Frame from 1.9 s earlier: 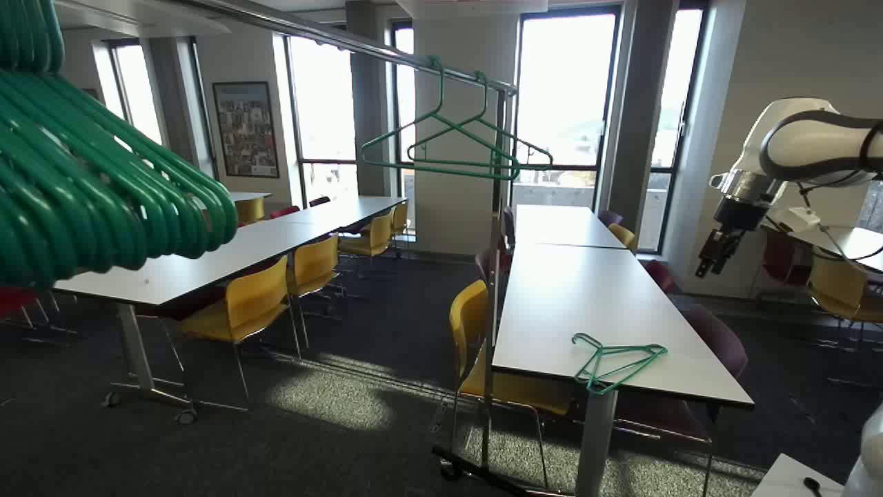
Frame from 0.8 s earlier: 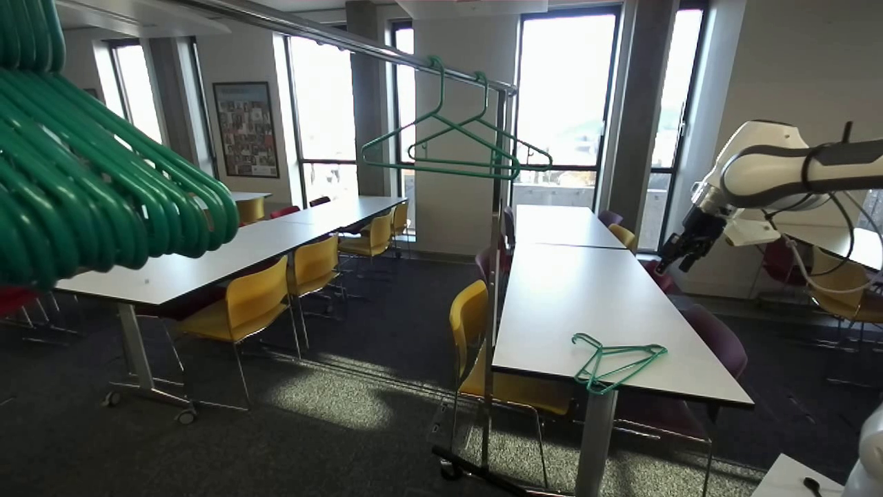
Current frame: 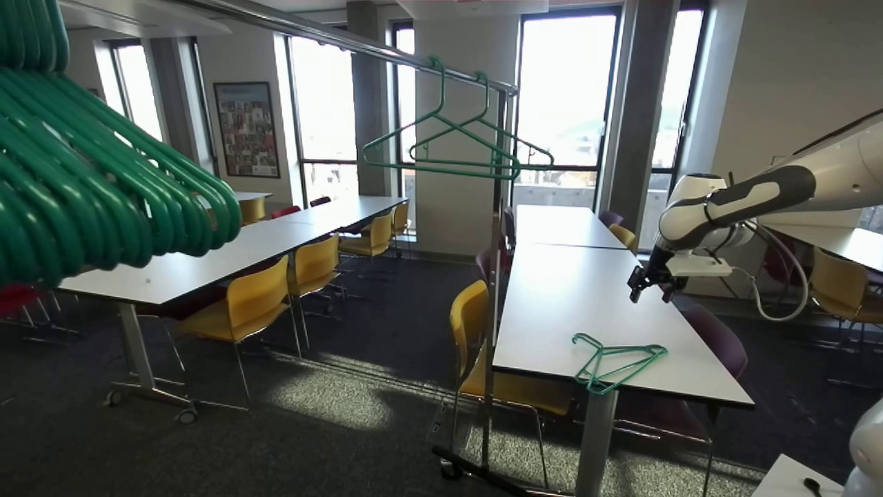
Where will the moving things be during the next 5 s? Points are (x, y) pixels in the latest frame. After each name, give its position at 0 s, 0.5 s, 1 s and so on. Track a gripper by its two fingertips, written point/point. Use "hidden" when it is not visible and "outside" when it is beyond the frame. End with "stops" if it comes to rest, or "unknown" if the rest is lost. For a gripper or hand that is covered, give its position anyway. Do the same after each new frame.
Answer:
gripper: (663, 300)/(634, 301) (664, 301)/(634, 301) (659, 302)/(626, 295) (649, 309)/(618, 300) (640, 320)/(613, 311) (637, 330)/(612, 321) (634, 329)/(609, 320) (639, 342)/(615, 333) (646, 358)/(623, 349) (651, 362)/(628, 353) (661, 364)/(639, 356)

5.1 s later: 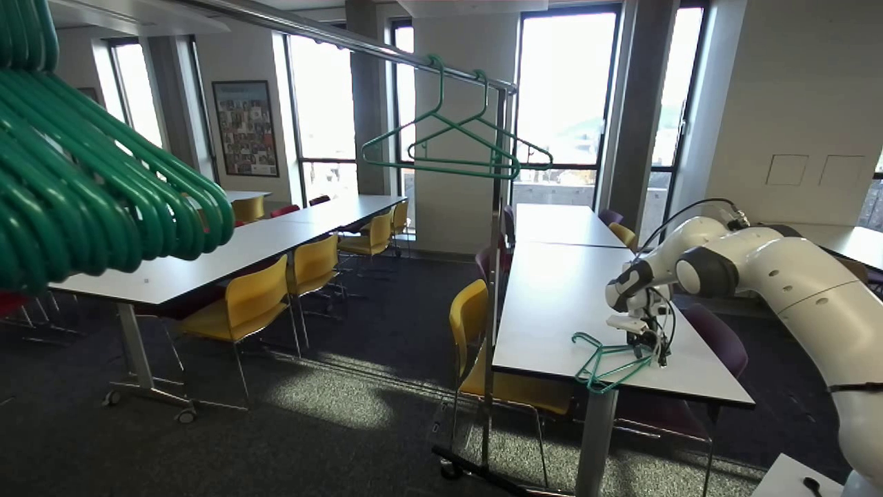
gripper: (663, 365)/(640, 357) (668, 371)/(646, 365) (673, 374)/(650, 370) (674, 377)/(652, 373) (675, 377)/(653, 375) (661, 362)/(639, 356) (652, 356)/(628, 348) (657, 359)/(629, 351) (661, 368)/(632, 360) (662, 370)/(632, 363) (663, 377)/(633, 369)

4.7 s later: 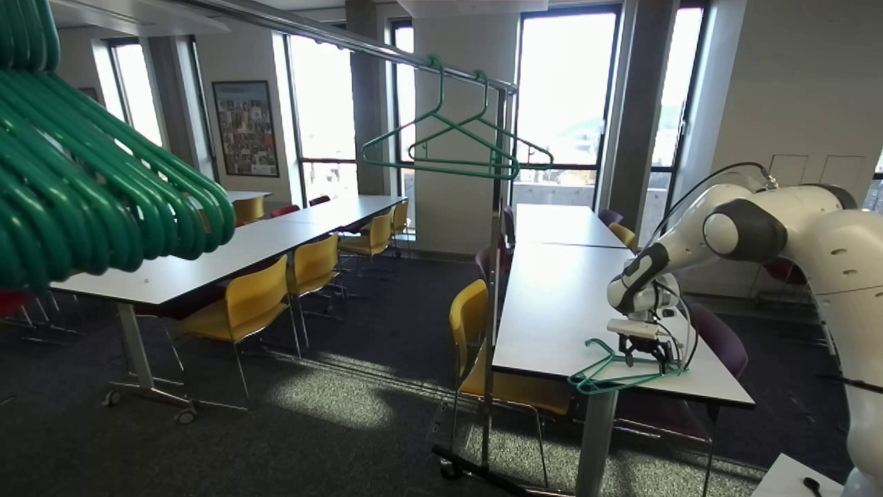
green plastic hanger: (625, 367) (625, 367) (625, 367) (627, 370) (632, 379) (636, 393) (638, 396) (646, 395) (653, 392) (660, 390) (668, 387)
gripper: (662, 373)/(632, 366) (664, 379)/(634, 372) (668, 387)/(638, 381) (666, 388)/(643, 383) (658, 388)/(652, 387) (655, 387)/(655, 386) (655, 387)/(655, 387) (660, 384)/(659, 384) (667, 376)/(667, 376) (668, 371)/(668, 371) (677, 368)/(677, 368)

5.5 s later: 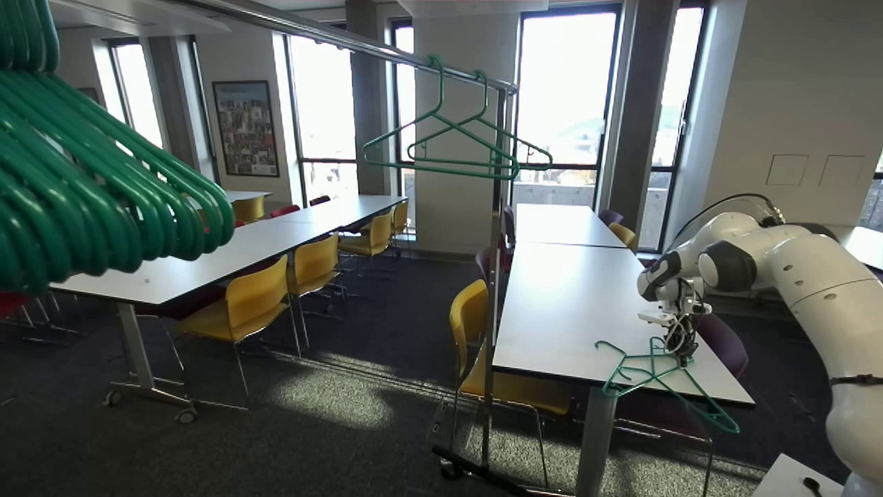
gripper: (683, 367)/(683, 367) (690, 365)/(689, 364) (674, 365)/(661, 358) (670, 360)/(646, 350) (671, 359)/(646, 349) (687, 356)/(657, 352) (697, 354)/(668, 357) (695, 358)/(669, 365) stops

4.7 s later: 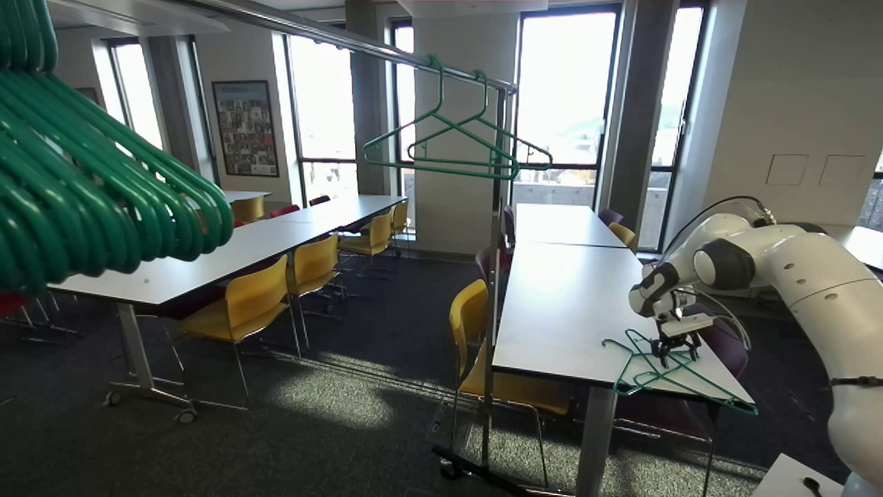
green plastic hanger: (683, 376) (683, 376) (683, 376) (671, 376) (650, 370) (626, 363) (608, 351) (594, 335) (584, 304) (572, 270) (563, 252)
gripper: (694, 359)/(668, 366) (688, 356)/(664, 361) (680, 356)/(663, 359) (671, 359)/(667, 359) (669, 358)/(666, 359) (648, 355)/(645, 355) (633, 351)/(630, 350) (624, 338)/(622, 336) (615, 319)/(614, 317) (604, 279)/(603, 277) (587, 264)/(585, 261)

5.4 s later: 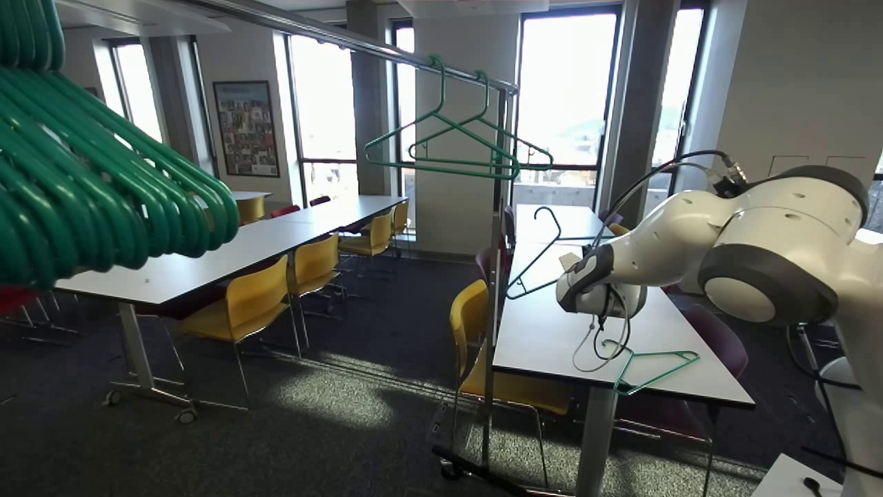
green plastic hanger: (563, 253) (573, 241) (578, 229) (576, 218) (575, 213) (572, 192) (565, 161) (555, 142) (546, 122) (538, 118) (535, 120)
gripper: (588, 268)/(586, 265) (599, 259)/(598, 256) (603, 248)/(602, 245) (594, 234)/(593, 232) (594, 235)/(593, 232) (588, 211)/(587, 208) (588, 174)/(587, 171) (579, 152)/(578, 149) (559, 143)/(559, 140) (550, 141)/(549, 138) (556, 136)/(555, 133)

